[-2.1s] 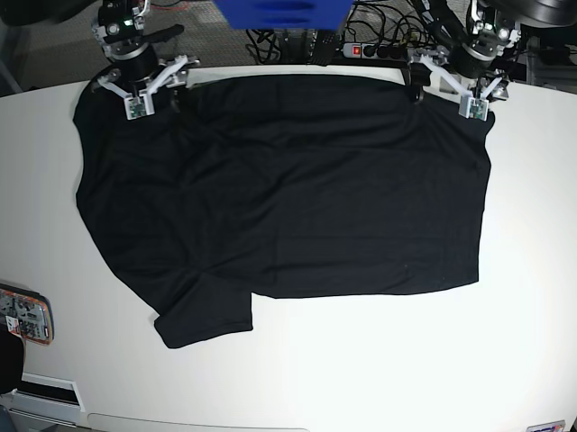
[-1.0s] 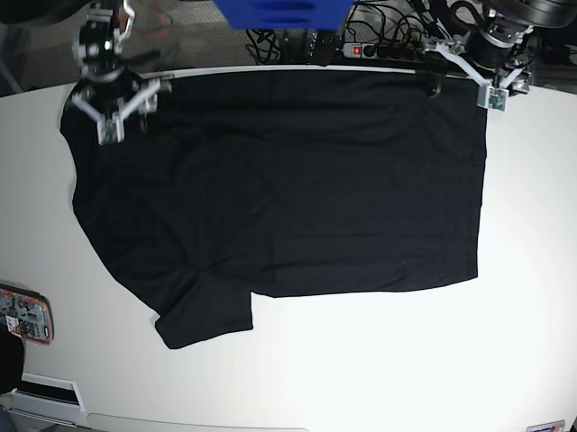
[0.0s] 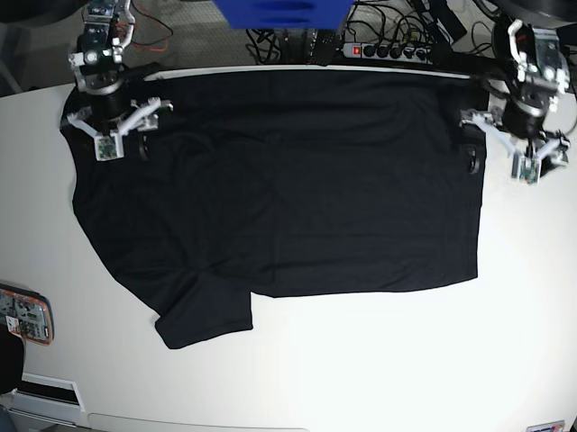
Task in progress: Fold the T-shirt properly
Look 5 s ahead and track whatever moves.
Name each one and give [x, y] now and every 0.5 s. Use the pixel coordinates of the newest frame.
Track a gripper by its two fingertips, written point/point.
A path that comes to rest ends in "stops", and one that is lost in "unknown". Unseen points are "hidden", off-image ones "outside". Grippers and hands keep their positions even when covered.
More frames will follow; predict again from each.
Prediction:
robot's left gripper: [531, 194]/[478, 184] [539, 297]/[487, 294] [506, 291]/[463, 288] [487, 273]/[446, 273] [488, 274]/[448, 275] [473, 280]/[432, 282] [472, 279]/[431, 281] [472, 282]/[431, 283] [476, 281]/[435, 282] [477, 276]/[436, 278] [455, 273]/[416, 269]
robot's right gripper: [142, 149]/[109, 153] [200, 163]/[166, 172] [204, 162]/[170, 172] [203, 161]/[170, 171] [202, 157]/[168, 167] [198, 149]/[165, 160] stops

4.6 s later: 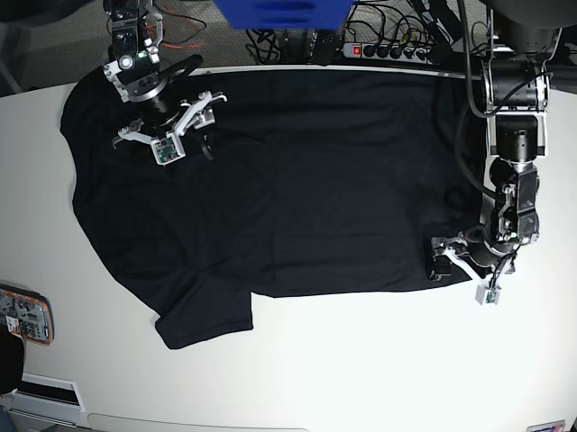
robot's left gripper: [475, 278]/[434, 278] [456, 273]/[417, 269] [451, 267]/[415, 261] [459, 273]/[445, 272] [465, 264]/[447, 261] [463, 269]/[449, 265] [456, 277]/[455, 277] [456, 283]/[455, 283] [456, 280]/[455, 280] [456, 281]/[456, 280] [455, 275]/[455, 274]
robot's right gripper: [199, 148]/[166, 159] [199, 148]/[166, 159] [199, 148]/[166, 159] [199, 148]/[166, 159] [199, 148]/[166, 159] [200, 148]/[167, 159] [200, 148]/[167, 160] [195, 173]/[162, 184] [165, 280]/[129, 287] [171, 312]/[140, 316] [189, 329]/[161, 328]

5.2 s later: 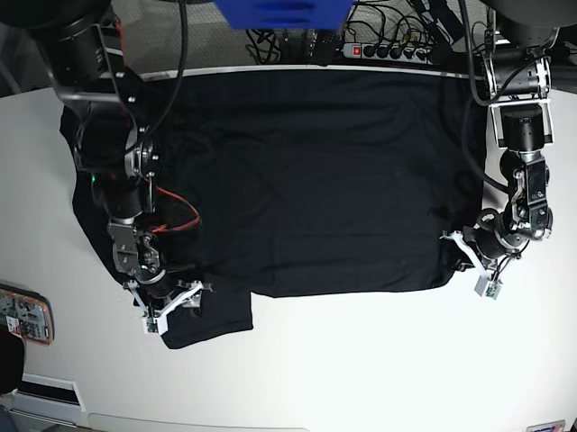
black T-shirt: [272, 188] [272, 188] [272, 188] [272, 188] [272, 188] [272, 188] [272, 188] [272, 188] [272, 187] [272, 186] [272, 176]
robot's left gripper: [455, 274]/[455, 274] [455, 274]/[455, 274] [459, 274]/[458, 273] [458, 274]/[458, 273] [458, 268]/[457, 268] [458, 269]/[457, 268] [458, 268]/[457, 268] [458, 269]/[457, 269] [467, 272]/[466, 271] [471, 270]/[470, 270] [503, 268]/[502, 268]
robot's right gripper: [195, 299]/[169, 298] [195, 300]/[169, 299] [184, 303]/[158, 301] [181, 313]/[155, 311] [183, 303]/[156, 302] [186, 291]/[160, 290] [200, 294]/[177, 293] [187, 290]/[186, 290] [183, 291]/[182, 291] [180, 286]/[179, 286] [179, 265]/[178, 265]

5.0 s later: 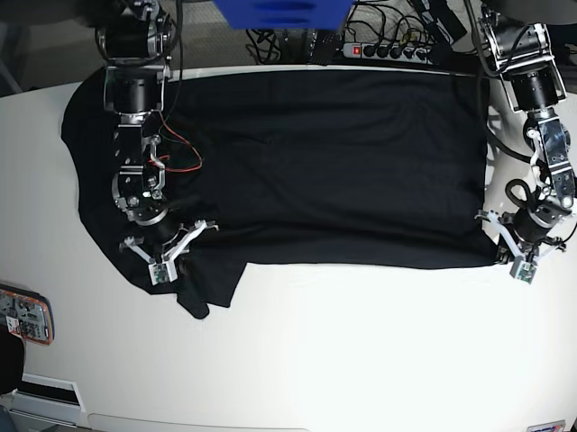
black T-shirt: [272, 176] [273, 178] [270, 170] [269, 166] [268, 158] [267, 149] [267, 140] stops
robot's left gripper: [503, 268]/[502, 268] [503, 265]/[502, 264] [479, 248]/[478, 247] [508, 226]/[507, 226] [501, 200]/[500, 200] [490, 167]/[489, 166] [488, 159]/[487, 159] [472, 139]/[471, 139] [487, 136]/[460, 127] [496, 174]/[446, 152] [450, 194]/[403, 172]
robot's right gripper: [179, 265]/[178, 265] [174, 278]/[173, 278] [157, 274]/[155, 274] [139, 273]/[138, 274] [123, 246]/[121, 246] [128, 205]/[127, 205] [120, 173]/[118, 173] [119, 160]/[118, 160] [134, 149]/[107, 150] [129, 165]/[99, 166] [135, 193]/[105, 194]

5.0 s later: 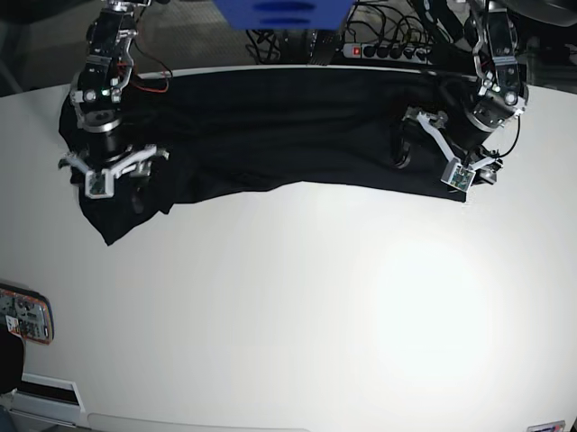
black T-shirt: [267, 138] [267, 142] [266, 143] [268, 148] [271, 163] [275, 178] [279, 188] [283, 193] stops
robot's left gripper: [450, 194]/[403, 172] [453, 179]/[411, 163] [495, 172]/[452, 163] [489, 202]/[441, 187] [429, 183]/[384, 163] [442, 194]/[402, 180] [470, 222]/[429, 211] [483, 242]/[442, 228] [501, 250]/[455, 231] [525, 219]/[478, 207] [548, 204]/[507, 199]
robot's right gripper: [135, 193]/[105, 194] [150, 185]/[123, 184] [138, 182]/[112, 179] [123, 218]/[93, 215] [133, 176]/[105, 173] [156, 168]/[129, 165] [188, 215]/[161, 215] [182, 218]/[154, 217] [161, 260]/[128, 261] [240, 179]/[207, 189] [240, 215]/[202, 227]

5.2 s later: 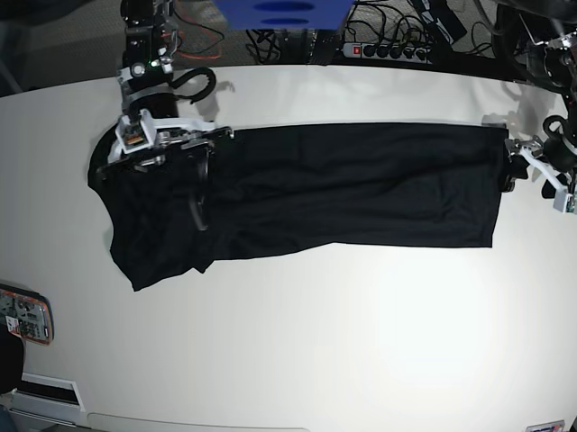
black T-shirt: [284, 193] [284, 193] [284, 193] [283, 190] [308, 190] [354, 202] [340, 203] [325, 203] [310, 203] [304, 203] [301, 203]
robot's left gripper: [547, 204]/[507, 199] [511, 206]/[475, 202] [479, 205]/[444, 201] [455, 201]/[452, 200] [483, 207]/[480, 207] [530, 238]/[526, 238] [495, 255]/[491, 255] [436, 253]/[433, 253] [394, 251]/[391, 251] [404, 250]/[375, 248] [323, 264]/[278, 247]
robot's right gripper: [204, 226]/[164, 235] [198, 207]/[159, 217] [191, 211]/[151, 219] stops

